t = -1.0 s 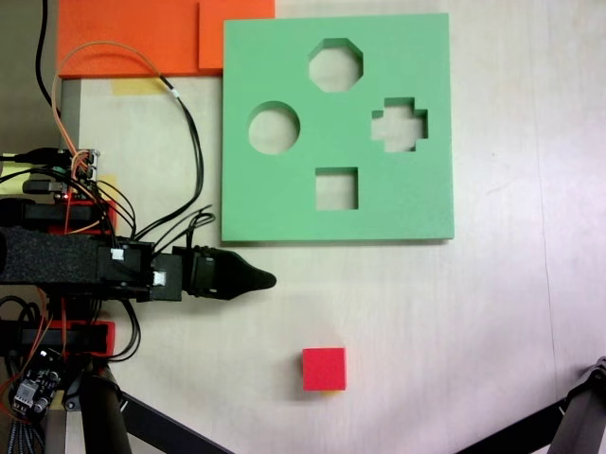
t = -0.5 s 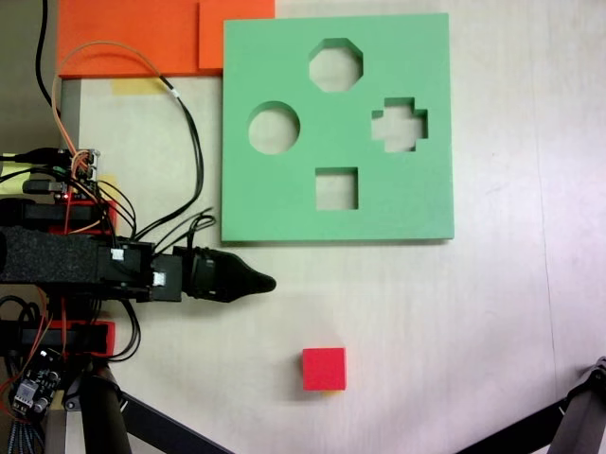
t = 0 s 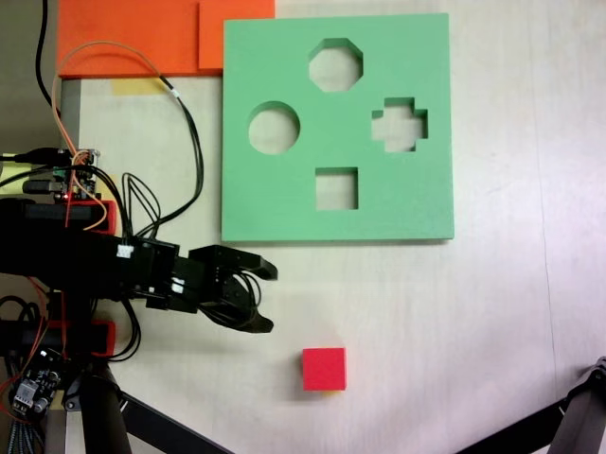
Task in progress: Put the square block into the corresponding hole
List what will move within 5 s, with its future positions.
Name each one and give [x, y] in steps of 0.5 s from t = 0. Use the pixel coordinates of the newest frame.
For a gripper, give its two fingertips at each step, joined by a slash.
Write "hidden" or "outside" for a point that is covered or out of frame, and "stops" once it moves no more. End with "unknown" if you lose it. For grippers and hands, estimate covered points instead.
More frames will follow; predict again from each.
red square block: [325, 369] [325, 369] [325, 369] [319, 340] [314, 311] [320, 251] [333, 187] [331, 185] stops
black robot gripper: [276, 274]/[272, 326] [299, 297]/[298, 364] [318, 320]/[313, 396] [313, 300]/[309, 366] [309, 280]/[305, 335] [311, 225]/[312, 273] [319, 160]/[326, 207] [320, 158]/[328, 204] [312, 151]/[323, 200] [288, 146]/[307, 203] [264, 140]/[291, 207]

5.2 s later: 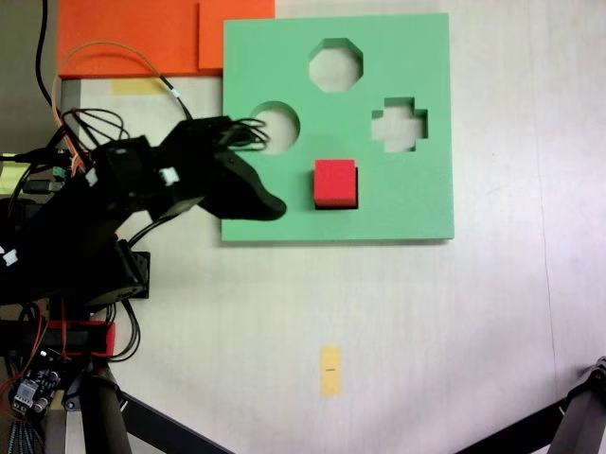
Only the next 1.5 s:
black robot gripper: [254, 138]/[285, 208] [261, 186]/[282, 233] [268, 233]/[278, 259] [275, 281]/[275, 284]

